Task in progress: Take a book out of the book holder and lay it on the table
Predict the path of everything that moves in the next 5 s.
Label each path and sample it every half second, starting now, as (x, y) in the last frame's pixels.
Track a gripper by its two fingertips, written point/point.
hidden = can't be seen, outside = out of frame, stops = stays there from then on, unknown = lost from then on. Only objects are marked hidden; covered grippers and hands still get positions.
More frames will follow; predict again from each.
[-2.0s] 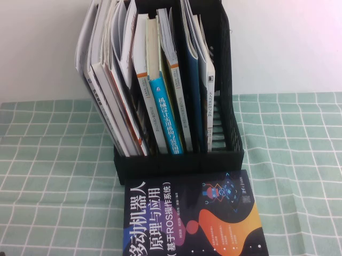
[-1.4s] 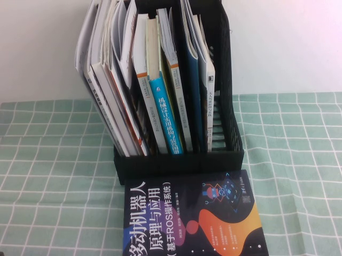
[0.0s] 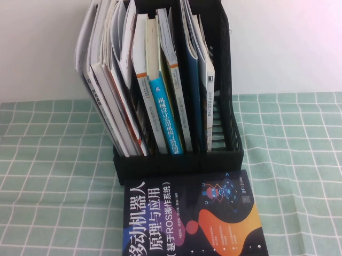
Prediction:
white paperback book: (206, 85) (206, 85) (206, 85) (206, 85) (206, 85) (207, 86) (209, 87) (211, 88) (214, 88) (222, 68) (239, 22)
robot's left gripper: outside outside outside (217, 41)/(217, 41) (251, 63)/(251, 63) (224, 75)/(224, 75) (208, 74)/(208, 74) (208, 72)/(208, 72) (209, 70)/(209, 70) outside outside
robot's right gripper: outside outside outside outside (323, 97)/(323, 97) (250, 94)/(254, 91) (206, 107)/(219, 96) (204, 118)/(217, 108) (209, 113)/(213, 109) (215, 84)/(220, 81) outside

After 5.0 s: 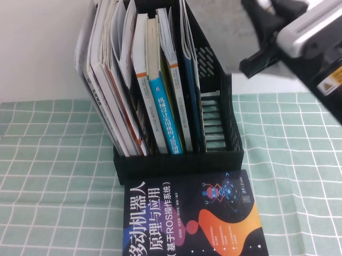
white paperback book: (239, 22) (206, 16) (188, 169) (171, 178) (168, 167) (168, 162) (169, 183) (173, 190) (182, 203) (186, 219) (186, 219)
robot's left gripper: outside outside (13, 151)/(13, 151) (13, 151)/(13, 151) (12, 150)/(12, 150) (11, 149)/(11, 149) (11, 150)/(12, 150) (11, 150)/(11, 150) (11, 150)/(11, 150) (13, 151)/(13, 151) (11, 155)/(11, 155)
robot's right gripper: outside outside (207, 144)/(207, 132) (186, 167)/(185, 159) (183, 151)/(183, 143) (183, 149)/(182, 141) (183, 184)/(182, 175) (178, 206)/(177, 198) (189, 238)/(187, 211) (179, 249)/(175, 224) (191, 30)/(191, 29)

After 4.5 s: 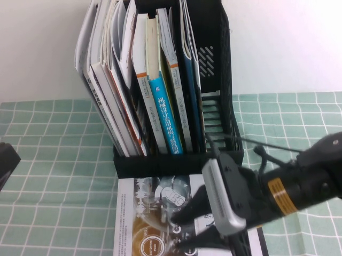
robot's left gripper: (13, 151)/(13, 151) (11, 155)/(11, 155) (3, 165)/(3, 165) (20, 177)/(20, 177) (64, 194)/(64, 194) (70, 200)/(70, 200) (70, 200)/(70, 200) (47, 192)/(47, 192) outside outside outside
robot's right gripper: (179, 249)/(175, 224) (191, 30)/(191, 29) outside outside outside outside stops

